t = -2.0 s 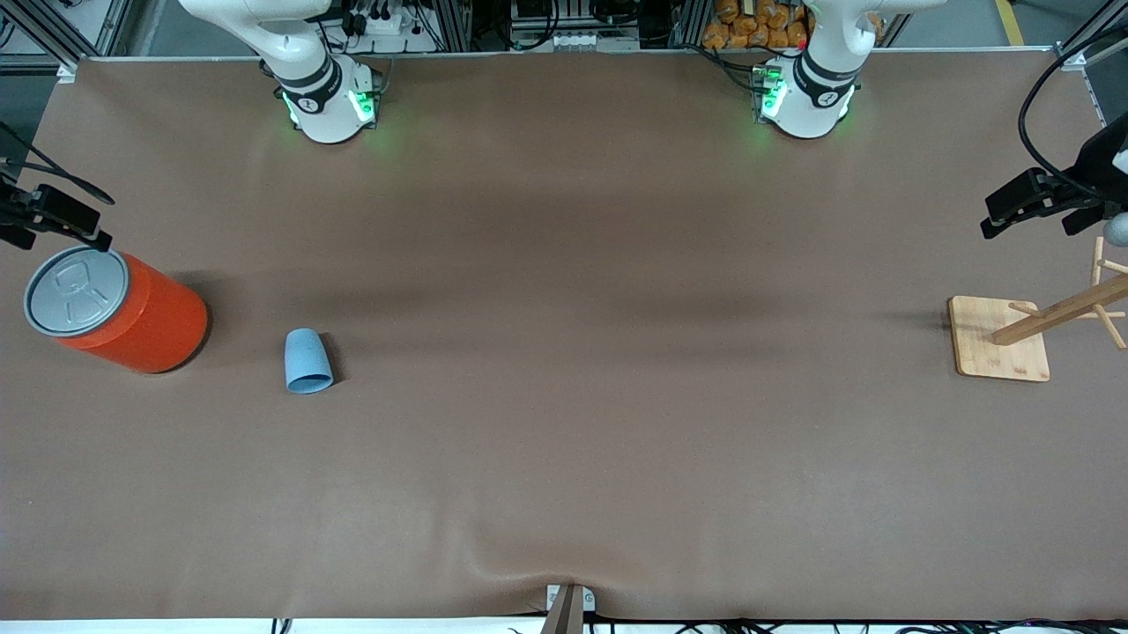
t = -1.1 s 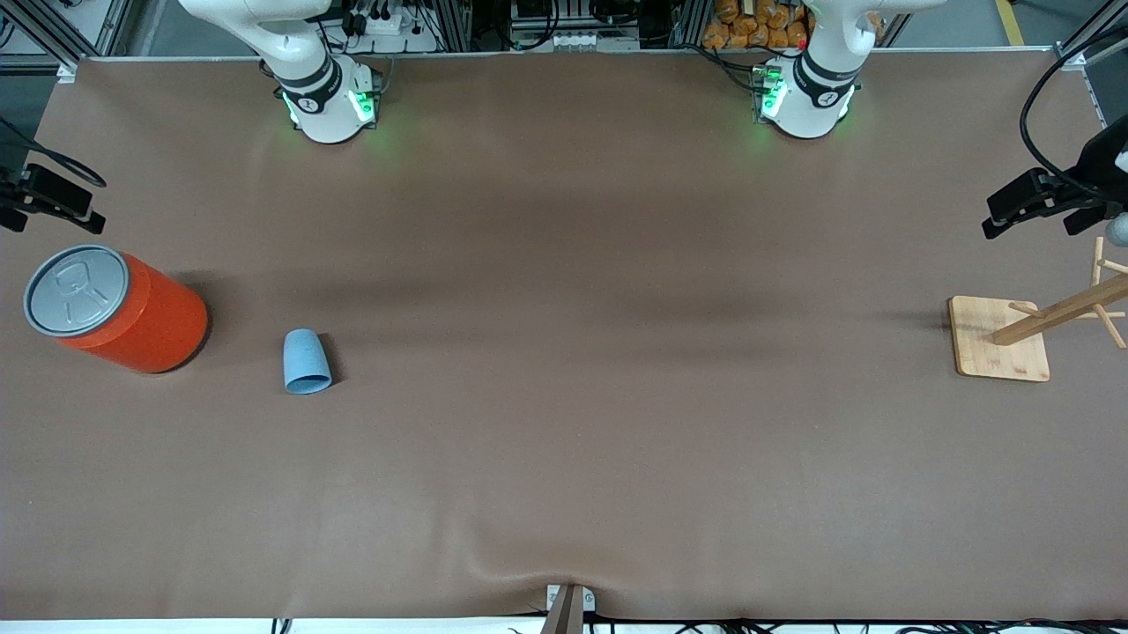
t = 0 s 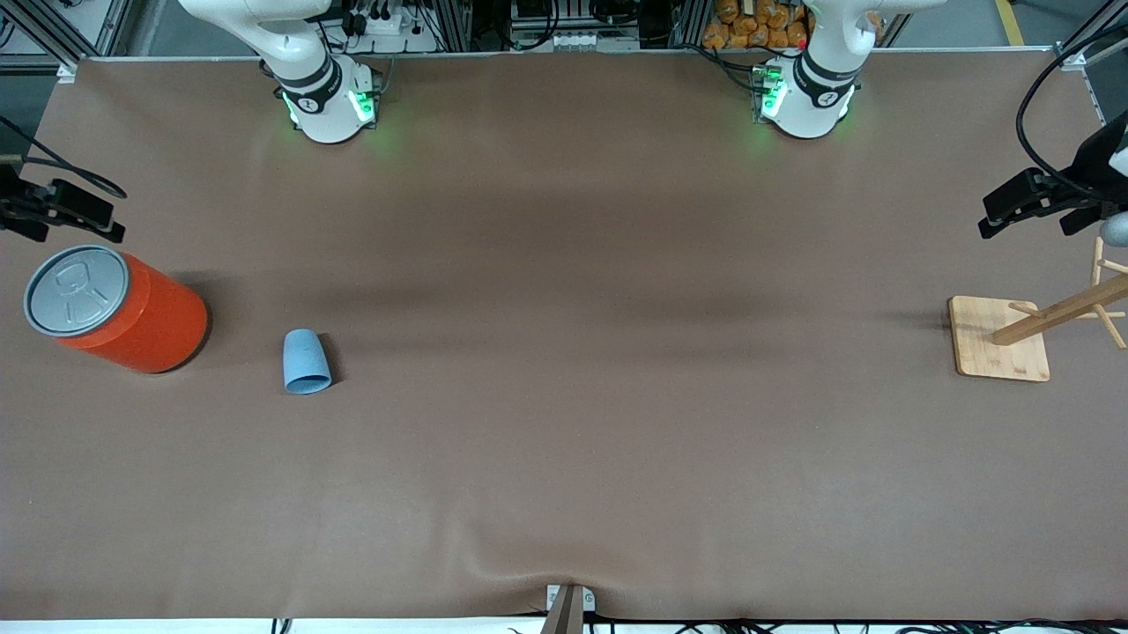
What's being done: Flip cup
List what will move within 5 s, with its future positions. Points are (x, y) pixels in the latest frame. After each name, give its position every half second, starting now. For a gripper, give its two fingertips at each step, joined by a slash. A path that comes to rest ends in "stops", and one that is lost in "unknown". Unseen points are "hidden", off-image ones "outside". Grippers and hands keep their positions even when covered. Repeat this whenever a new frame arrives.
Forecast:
light blue cup: (308, 361) (308, 361) (308, 361) (308, 361) (308, 361) (308, 361) (308, 366) (307, 380) (349, 388) (434, 373) (530, 342)
robot's left gripper: (986, 232)/(1060, 228) (983, 232)/(1058, 228) (979, 232)/(1054, 229) (979, 232)/(1054, 229) (977, 231)/(1052, 229) (975, 232)/(1050, 229) (971, 236)/(1046, 233) (971, 236)/(1045, 233) (971, 236)/(1045, 233) (969, 236)/(1044, 234) (961, 243)/(1034, 241)
robot's right gripper: (48, 235)/(119, 236) (128, 270)/(191, 268) (178, 311)/(236, 306) (206, 345)/(260, 336) (245, 365)/(295, 352) (270, 367)/(317, 354) (282, 367)/(326, 353) (279, 380)/(314, 362) (317, 405)/(346, 374) (430, 387)/(442, 347) (542, 351)/(545, 313)

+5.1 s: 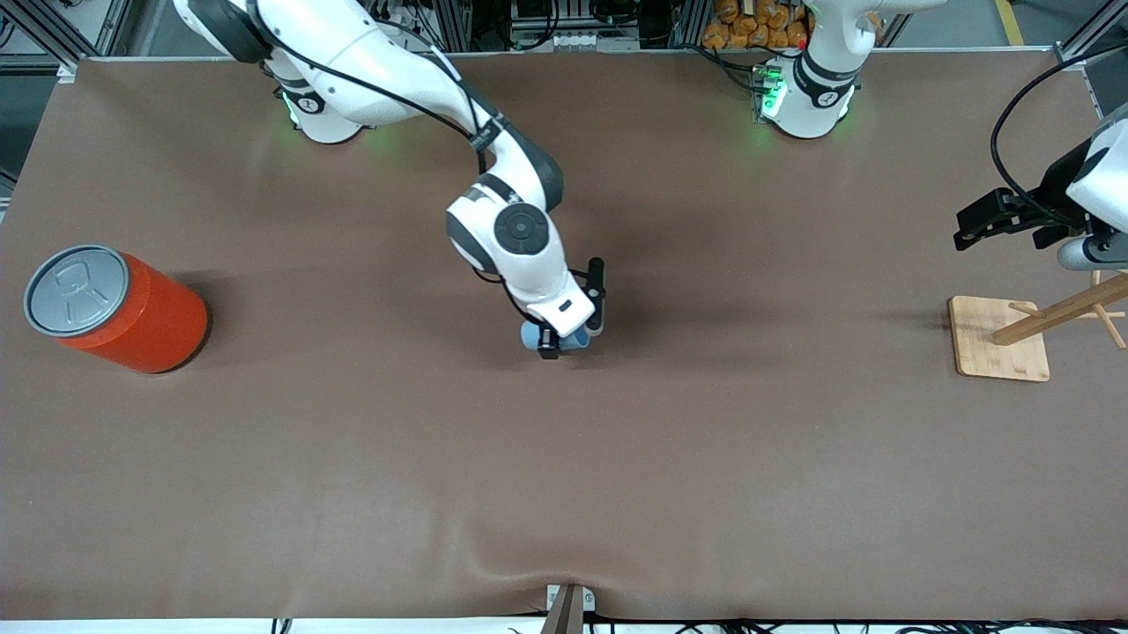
robot's left gripper: (960, 244)/(1033, 242) (959, 245)/(1031, 243) (957, 246)/(1029, 244) (945, 245)/(1015, 245) (863, 288)/(909, 289) (740, 336)/(773, 338) (676, 346)/(694, 349) (631, 349)/(645, 350) (601, 346)/(614, 348) (584, 341)/(598, 342) (571, 339)/(586, 340)
robot's right gripper: (555, 350)/(557, 313) (570, 356)/(568, 322) (571, 356)/(569, 315) (555, 340)/(565, 294) (418, 360)/(457, 315) (214, 375)/(279, 339) (76, 316)/(151, 296) (63, 273)/(136, 270) (48, 257)/(117, 258) (59, 238)/(129, 239) (44, 222)/(117, 223)

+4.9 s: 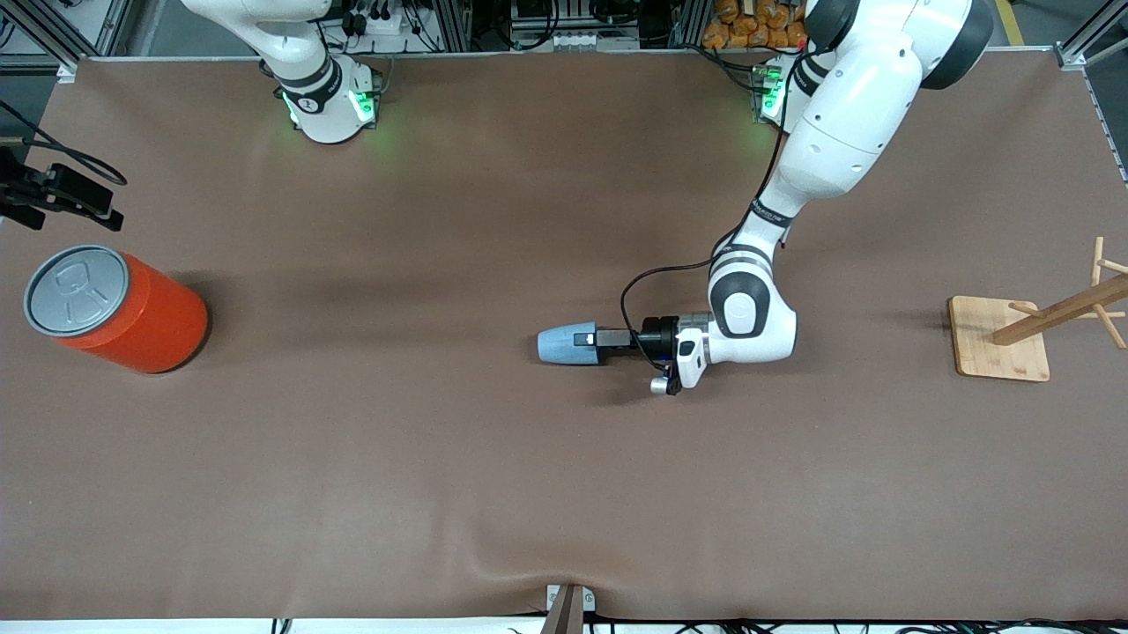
light blue cup: (569, 345) (570, 346) (577, 352) (636, 348) (707, 344) (822, 338) (843, 335) (818, 330) (801, 325) stops
robot's left gripper: (574, 340)/(589, 341) (570, 344)/(577, 344) (578, 351)/(579, 351) (590, 349)/(591, 348) (699, 345)/(701, 345) (829, 336)/(832, 336) (825, 331)/(827, 331) (787, 324)/(790, 324) (781, 326)/(805, 325) (776, 325)/(824, 319) (825, 329)/(882, 321)

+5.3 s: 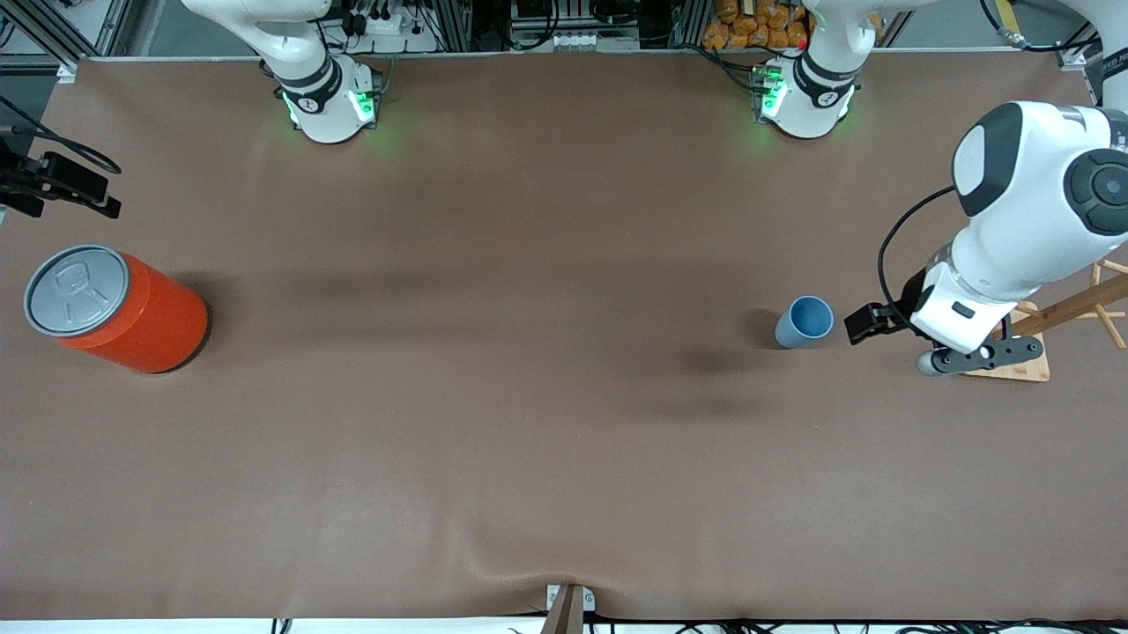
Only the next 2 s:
robot's left gripper: (854, 339)/(913, 330) (924, 312)/(990, 302) (1020, 243)/(1099, 235) (1011, 207)/(1089, 199) (1005, 203)/(1084, 202)

